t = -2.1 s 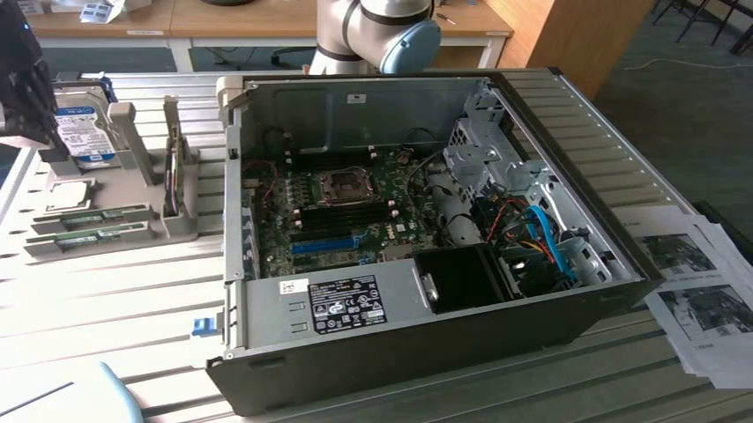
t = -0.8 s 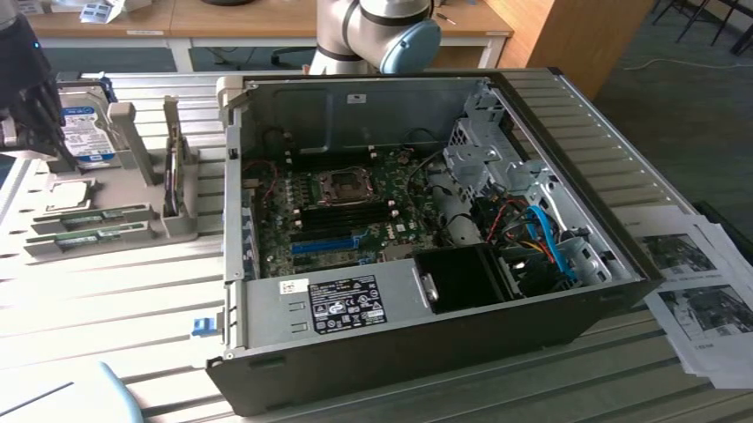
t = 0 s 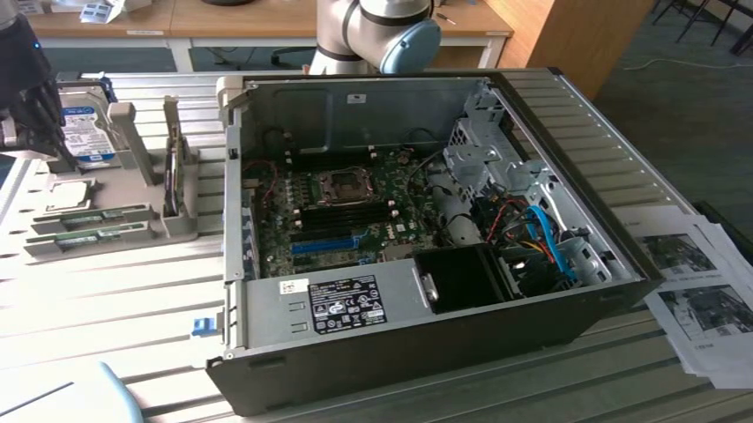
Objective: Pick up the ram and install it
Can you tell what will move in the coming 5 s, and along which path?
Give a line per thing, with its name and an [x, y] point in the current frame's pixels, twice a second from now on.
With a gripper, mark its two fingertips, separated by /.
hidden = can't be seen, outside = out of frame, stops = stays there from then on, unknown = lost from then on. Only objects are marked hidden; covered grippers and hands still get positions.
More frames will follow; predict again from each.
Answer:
black robot gripper: [62, 170]/[69, 161] [62, 173]/[69, 164] [62, 174]/[69, 165] [62, 174]/[69, 165] [62, 174]/[69, 165] [64, 177]/[71, 167] [66, 182]/[73, 172] [69, 187]/[75, 176] stops

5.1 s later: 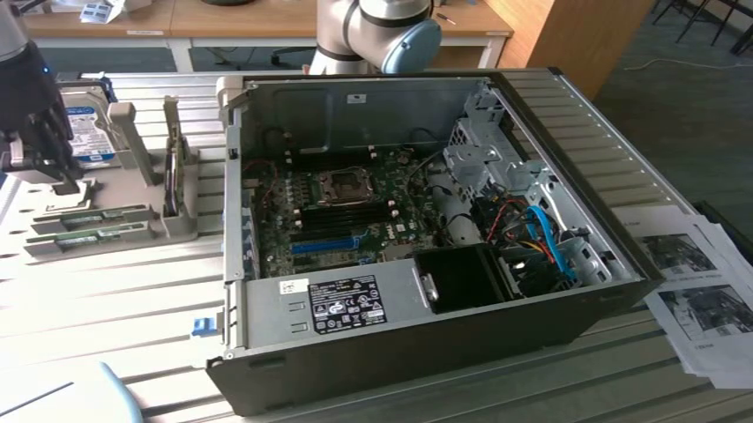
black robot gripper: [68, 193]/[74, 182] [66, 196]/[74, 185] [66, 198]/[73, 188] [65, 201]/[72, 190] [64, 202]/[71, 192] [64, 203]/[71, 193] [64, 203]/[71, 193] [65, 206]/[72, 195] stops

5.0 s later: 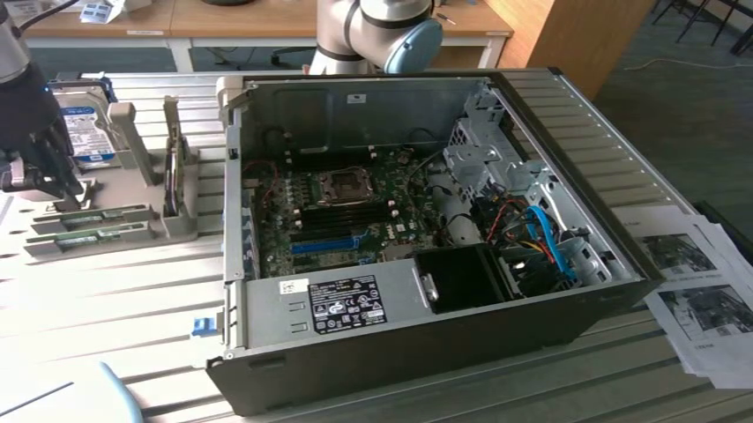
black robot gripper: [68, 209]/[75, 199] [69, 211]/[76, 200] [70, 212]/[77, 202] [72, 214]/[78, 204] [74, 217]/[80, 206] [76, 219]/[81, 208] [77, 221]/[83, 211] [78, 223]/[84, 212] stops

